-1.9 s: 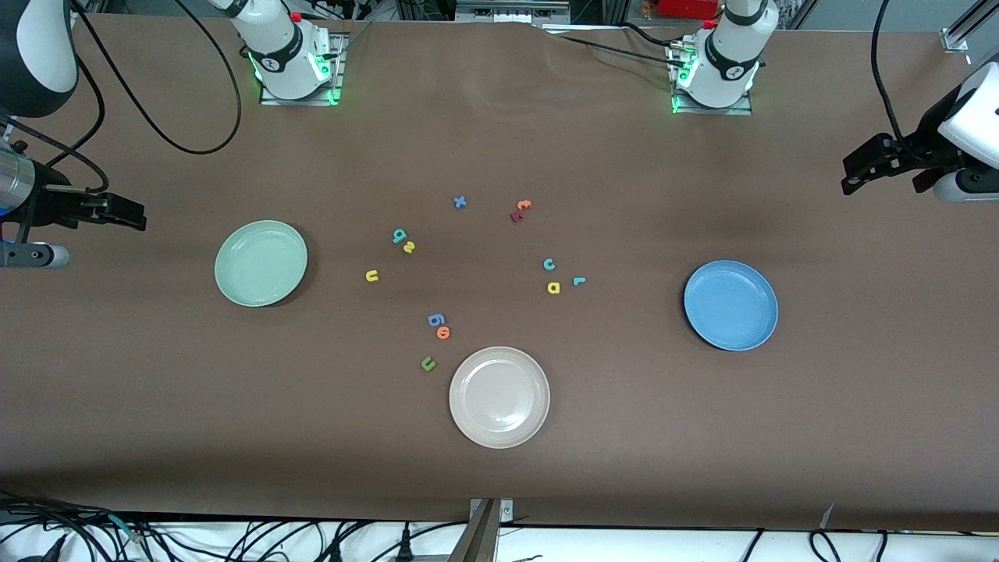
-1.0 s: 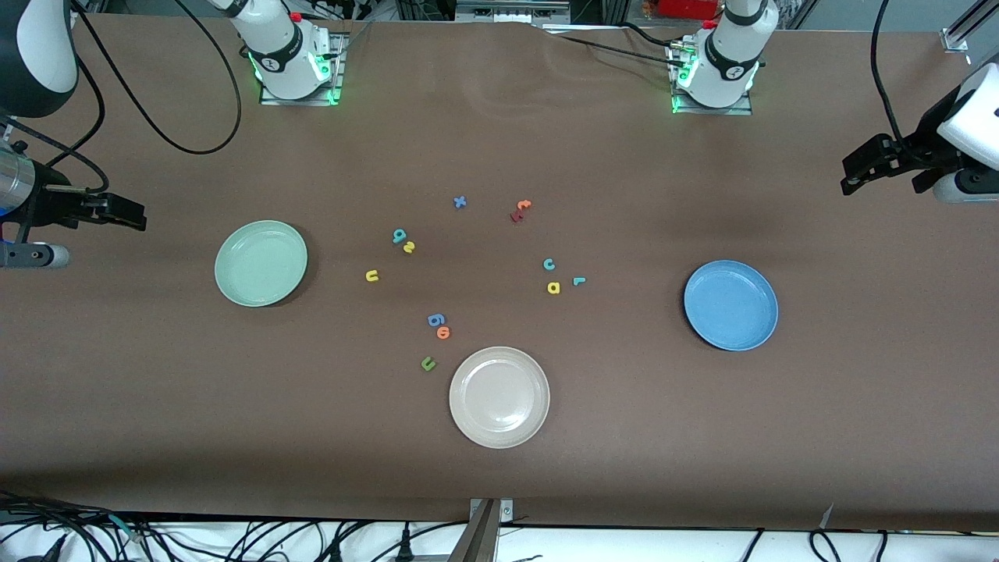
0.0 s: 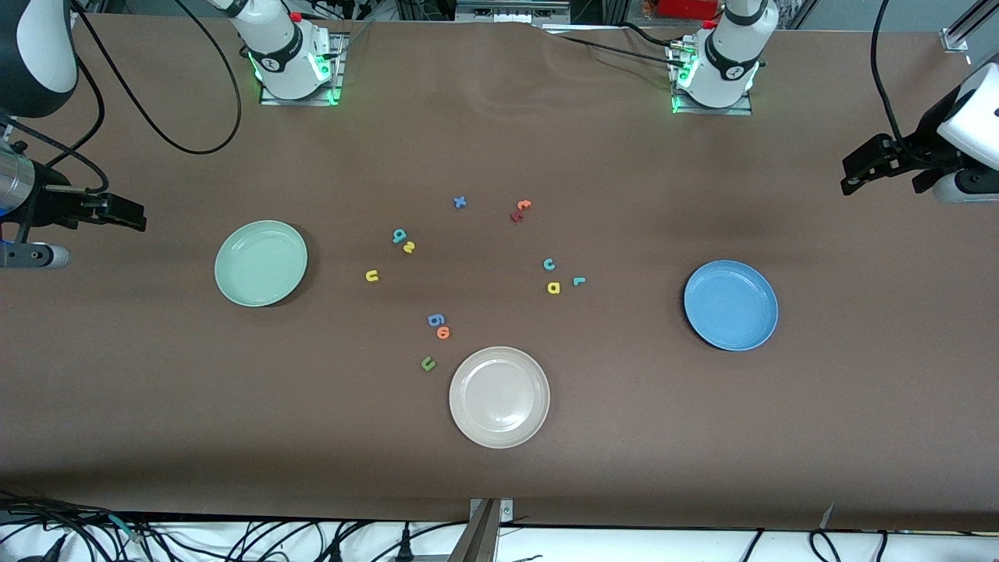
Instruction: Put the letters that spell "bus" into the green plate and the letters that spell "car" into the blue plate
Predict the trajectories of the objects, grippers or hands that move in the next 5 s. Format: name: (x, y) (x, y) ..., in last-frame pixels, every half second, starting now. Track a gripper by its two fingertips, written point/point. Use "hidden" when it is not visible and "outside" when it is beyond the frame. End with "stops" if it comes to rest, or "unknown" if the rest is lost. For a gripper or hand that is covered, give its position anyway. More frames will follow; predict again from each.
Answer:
robot's right gripper: (81, 224)/(142, 226) (81, 224)/(142, 226) (81, 224)/(142, 226) (81, 224)/(142, 226) (81, 224)/(142, 226) (81, 224)/(142, 226) (81, 224)/(142, 226) (81, 224)/(142, 226) (81, 224)/(142, 226) (98, 223)/(157, 231) (168, 228)/(217, 249)

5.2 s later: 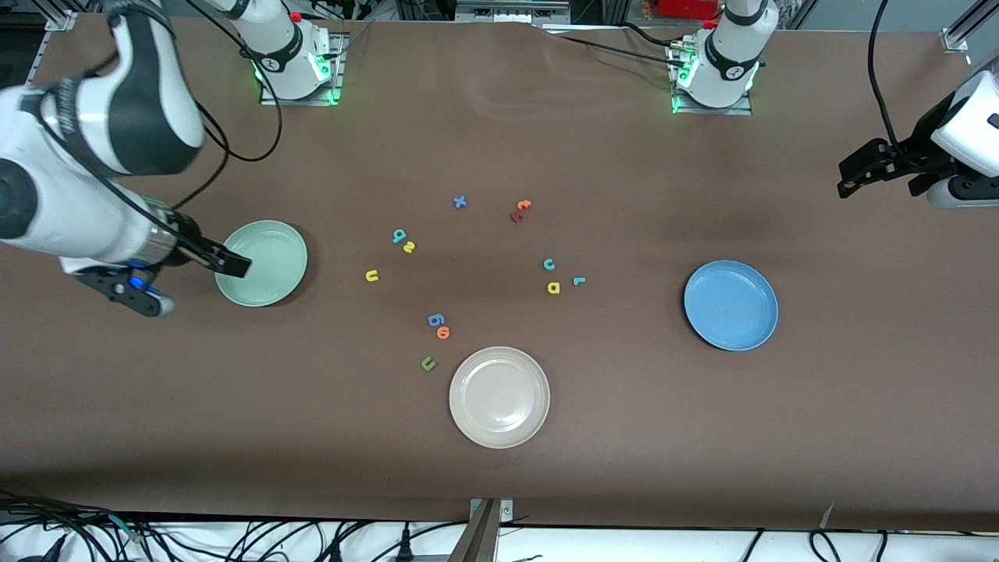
robot's left gripper: (842, 191)/(908, 189) (830, 203)/(894, 201) (795, 229)/(852, 228) (729, 245)/(779, 248) (652, 271)/(699, 272) (594, 283)/(636, 281) (571, 281)/(610, 277) (566, 284)/(604, 279) (563, 282)/(596, 278) (568, 282)/(591, 279) (571, 281)/(583, 280)
robot's right gripper: (203, 240)/(248, 265) (267, 257)/(304, 287) (310, 258)/(341, 288) (333, 257)/(361, 288) (347, 260)/(370, 291) (360, 263)/(381, 292) (363, 264)/(382, 291) (367, 263)/(384, 289) stops

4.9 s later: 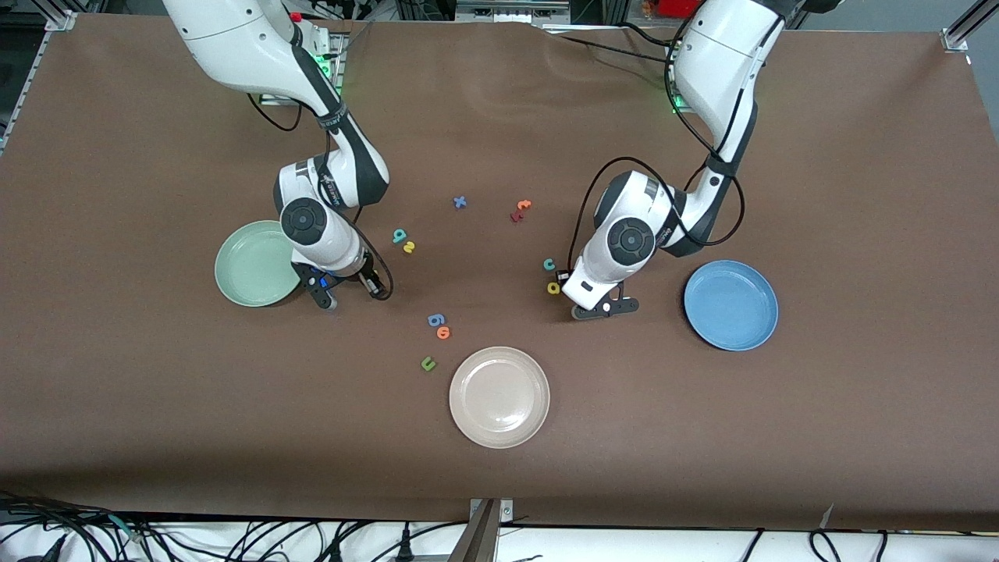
yellow letter u: (372, 276) (372, 276) (372, 276) hidden hidden hidden hidden hidden (242, 267) stops
robot's left gripper: (571, 282)/(585, 280) (573, 280)/(585, 278) (637, 276)/(651, 275) (707, 279)/(721, 281) (711, 287)/(734, 293) (669, 289)/(710, 297) (590, 306)/(631, 307) (541, 304)/(581, 303) (531, 292)/(569, 291) (536, 290)/(562, 289) (544, 290)/(556, 290)
robot's right gripper: (366, 269)/(381, 290) (371, 276)/(378, 286) (370, 277)/(376, 285) (310, 262)/(318, 270) (243, 256)/(254, 261) (232, 262)/(246, 267) (219, 258)/(257, 273) (276, 241)/(313, 262) (345, 232)/(372, 261) (379, 228)/(401, 258) (375, 225)/(394, 254)

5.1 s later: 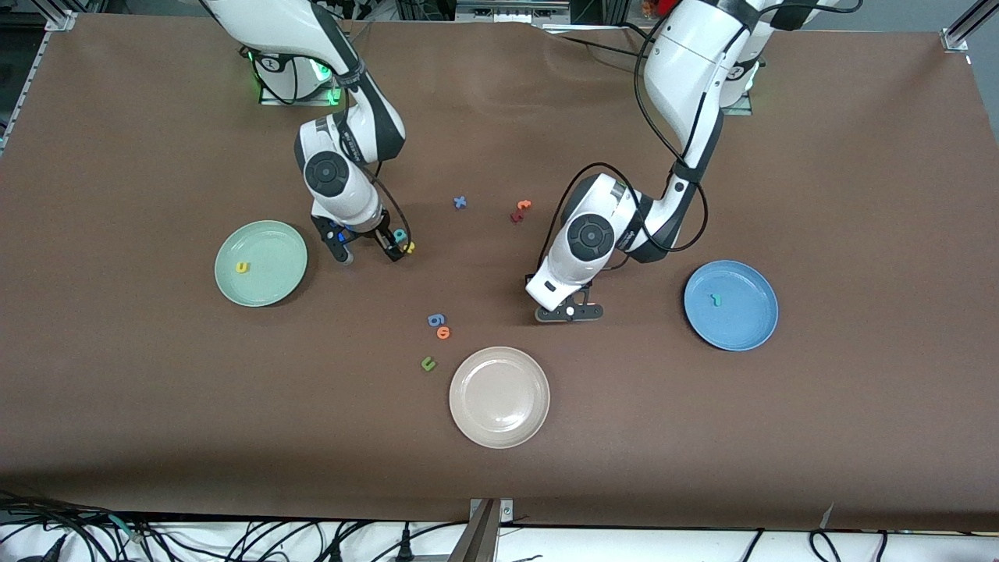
robot's left gripper: (544, 290)/(556, 290) (567, 289)/(579, 288) (655, 285)/(668, 287) (704, 279)/(716, 282) (714, 276)/(726, 279) (710, 274)/(722, 277) (702, 272)/(738, 282) (639, 265)/(680, 273) (559, 255)/(600, 259) (544, 257)/(585, 258) (536, 260)/(576, 260)
robot's right gripper: (378, 223)/(397, 253) (382, 217)/(402, 247) (385, 220)/(402, 246) (390, 224)/(405, 246) (396, 231)/(402, 240) (390, 232)/(396, 241) (314, 233)/(323, 241) (269, 235)/(280, 241) (257, 237)/(268, 242) (246, 236)/(275, 250) (252, 229)/(289, 249)

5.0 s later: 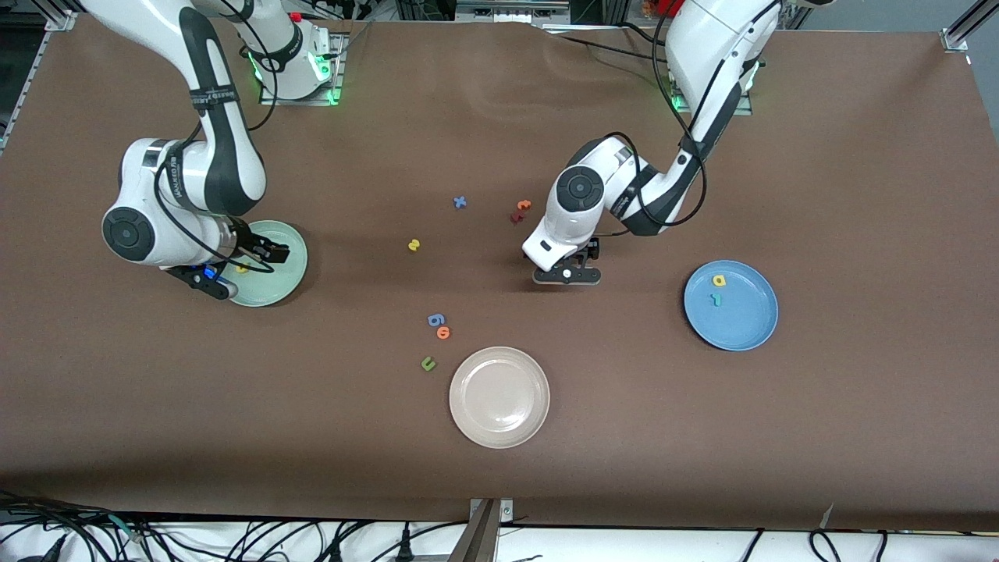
robot's left gripper: (537, 259)/(577, 259) (530, 261)/(568, 261) (535, 263)/(563, 262) (540, 264)/(558, 263) (543, 264)/(554, 263) (559, 276)/(570, 275) (634, 283)/(647, 283) (712, 287)/(725, 289) (732, 288)/(762, 293) (792, 270)/(844, 272) (861, 240)/(922, 236)
robot's right gripper: (248, 229)/(285, 249) (328, 222)/(360, 249) (387, 222)/(417, 248) (392, 232)/(422, 251) (399, 234)/(428, 252) (406, 236)/(429, 251) (407, 237)/(428, 250) (405, 239)/(426, 252) (405, 242)/(422, 252) stops

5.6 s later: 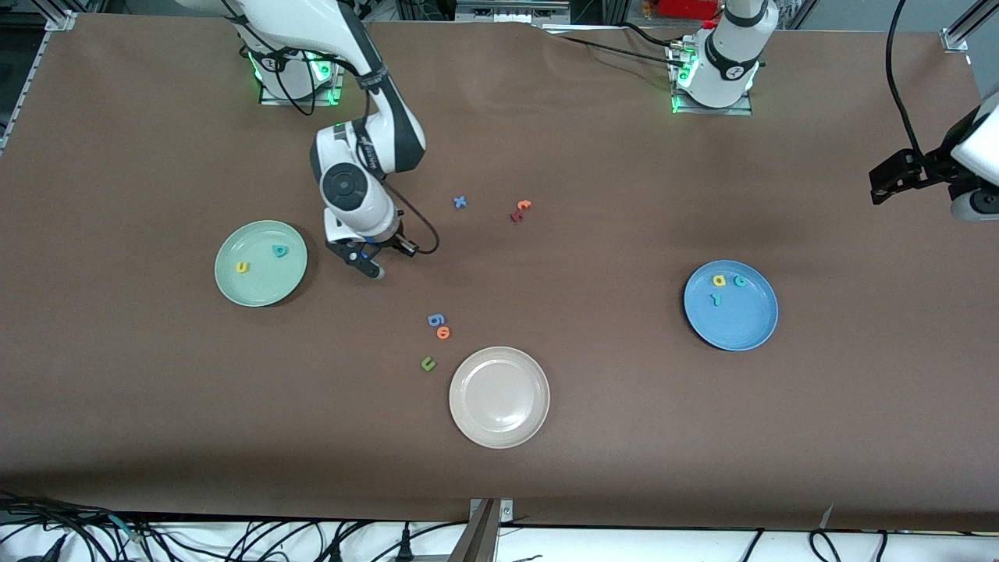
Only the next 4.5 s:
robot's left gripper: (876, 198)/(948, 195) (872, 209)/(939, 208) (868, 193)/(935, 197) (866, 186)/(933, 192) (866, 178)/(933, 184) stops
robot's right gripper: (395, 243)/(402, 248) (317, 241)/(326, 246) (249, 252)/(258, 256) (247, 264)/(256, 267) (237, 262)/(265, 271) (213, 252)/(251, 265) (160, 232)/(204, 244) (118, 217)/(167, 229) (128, 213)/(177, 225) (118, 222)/(171, 230)

